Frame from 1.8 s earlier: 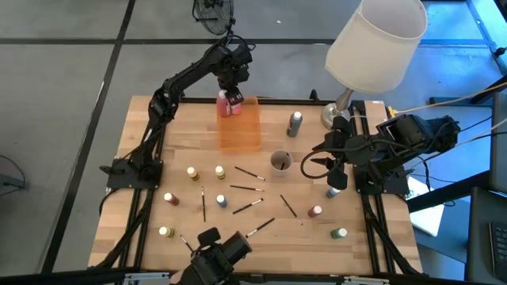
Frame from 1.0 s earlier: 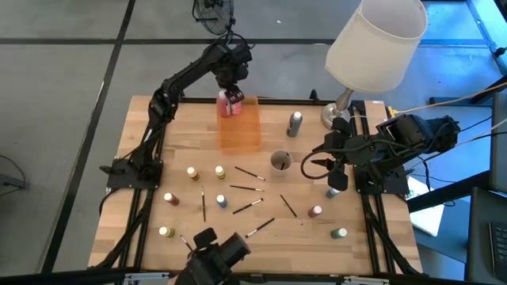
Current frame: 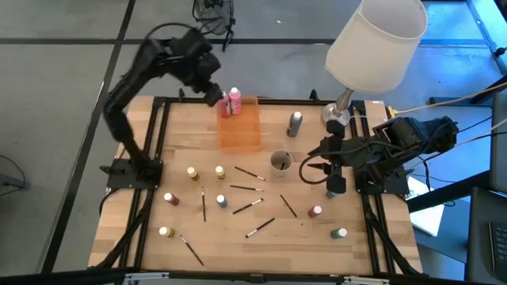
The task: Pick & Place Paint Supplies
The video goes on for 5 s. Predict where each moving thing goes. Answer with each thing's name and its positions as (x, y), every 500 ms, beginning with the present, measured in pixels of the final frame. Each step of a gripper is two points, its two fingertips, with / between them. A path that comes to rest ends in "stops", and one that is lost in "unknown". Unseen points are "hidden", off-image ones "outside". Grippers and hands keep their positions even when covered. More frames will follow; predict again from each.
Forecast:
robot's left gripper: (218, 93)/(223, 99) (197, 116)/(204, 121) (205, 160)/(211, 165) (227, 213)/(232, 222) (235, 224)/(241, 231) (238, 226)/(244, 233) (241, 235)/(246, 241) stops
robot's right gripper: (308, 166)/(308, 155) (311, 177)/(310, 167) (322, 190)/(317, 180) (328, 203)/(323, 193) (337, 217)/(330, 208) (335, 223)/(330, 212) (328, 253)/(323, 242) (325, 280)/(317, 268) stops

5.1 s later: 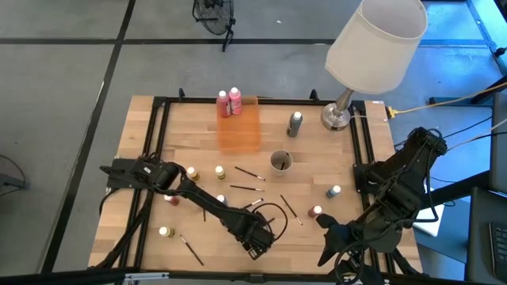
black-handled paintbrush: (260, 228) (260, 228) (260, 228) (260, 228) (260, 228) (260, 228) (260, 227) (260, 225) (261, 221) (261, 216) (280, 198)
robot's left gripper: (244, 234)/(249, 241) (245, 233)/(249, 239) (244, 232)/(248, 237) (245, 232)/(247, 236) (245, 230)/(247, 235) (245, 229)/(246, 233) (245, 231)/(245, 231) (247, 232)/(247, 232) (246, 233)/(246, 233) (246, 229)/(246, 229) (274, 223)/(274, 223)
robot's right gripper: (326, 278)/(319, 266) (326, 278)/(319, 266) (326, 278)/(319, 266) (326, 278)/(319, 267) (326, 278)/(319, 267) (326, 278)/(319, 266) (326, 280)/(318, 268) (326, 280)/(318, 268) (326, 280)/(318, 269) (329, 277)/(321, 266) (307, 240)/(304, 230)

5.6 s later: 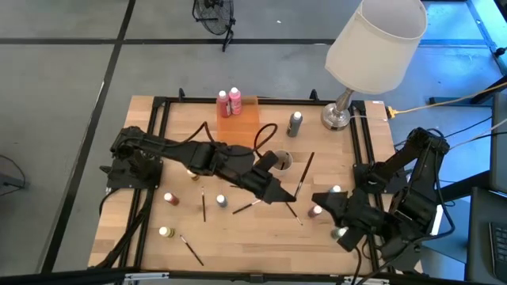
black-handled paintbrush: (303, 177) (303, 175) (303, 174) (304, 174) (304, 173) (306, 170) (310, 164) (321, 163) (327, 155) (313, 147) (289, 147)
robot's left gripper: (295, 200)/(295, 200) (295, 198)/(295, 198) (295, 198)/(295, 198) (295, 198)/(295, 198) (296, 196)/(296, 196) (299, 188)/(301, 191) (299, 166)/(301, 173) (266, 125)/(269, 133) (241, 133)/(243, 143) (227, 158)/(227, 170) (232, 141)/(234, 152)
robot's right gripper: (312, 197)/(313, 194) (309, 185)/(308, 183) (303, 178)/(300, 177) (299, 177)/(297, 176) (299, 176)/(298, 176) (301, 172)/(301, 171) (306, 164)/(306, 163) (311, 158)/(312, 157) (335, 170)/(334, 167) (308, 134)/(308, 131) (276, 158)/(276, 155)

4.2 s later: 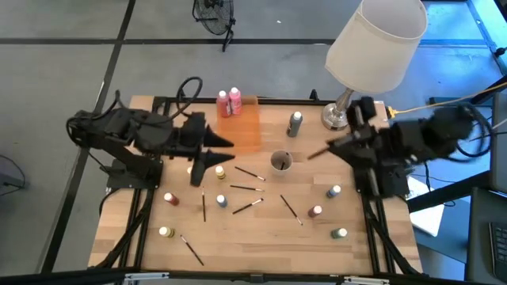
black-handled paintbrush: (326, 149) (305, 146) (274, 151) (267, 145) (292, 135) (304, 143) (293, 149) (285, 155) (281, 157) stops
robot's left gripper: (234, 147)/(234, 158) (228, 150)/(229, 162) (232, 138)/(234, 150) (231, 145)/(231, 157) (232, 142)/(232, 155) (235, 134)/(235, 146) (244, 137)/(244, 148) (251, 142)/(250, 152) stops
robot's right gripper: (325, 148)/(325, 145) (298, 133)/(298, 131) (263, 163)/(262, 161) (255, 148)/(254, 146) (290, 135)/(290, 134) (304, 144)/(303, 143) (288, 148)/(288, 147) (279, 153)/(279, 152) (277, 154)/(277, 152) (276, 157)/(276, 156) (276, 158)/(276, 155)

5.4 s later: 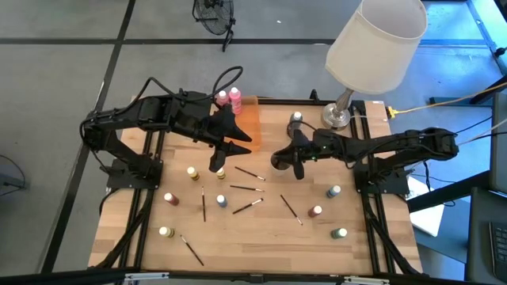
robot's left gripper: (252, 142)/(251, 152) (251, 155)/(249, 164) (228, 182)/(228, 191) (200, 176)/(204, 184) (197, 170)/(202, 177) (188, 168)/(194, 174) (187, 166)/(193, 173) (186, 162)/(195, 171) (182, 168)/(190, 177) (187, 165)/(195, 174) (188, 165)/(195, 173)
robot's right gripper: (274, 157)/(275, 154) (282, 152)/(281, 147) (302, 186)/(298, 181) (309, 203)/(304, 199) (314, 210)/(309, 205) (322, 218)/(316, 215) (316, 207)/(310, 203) (310, 195)/(305, 191) (307, 189)/(302, 185) stops

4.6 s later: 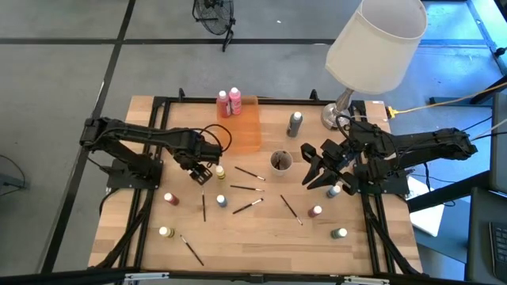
robot's left gripper: (187, 165)/(195, 173) (189, 165)/(196, 173) (187, 164)/(193, 171) (187, 166)/(193, 172) (181, 157)/(188, 163) (183, 149)/(190, 155) (184, 152)/(191, 159) (181, 162)/(190, 166) (185, 166)/(192, 171) stops

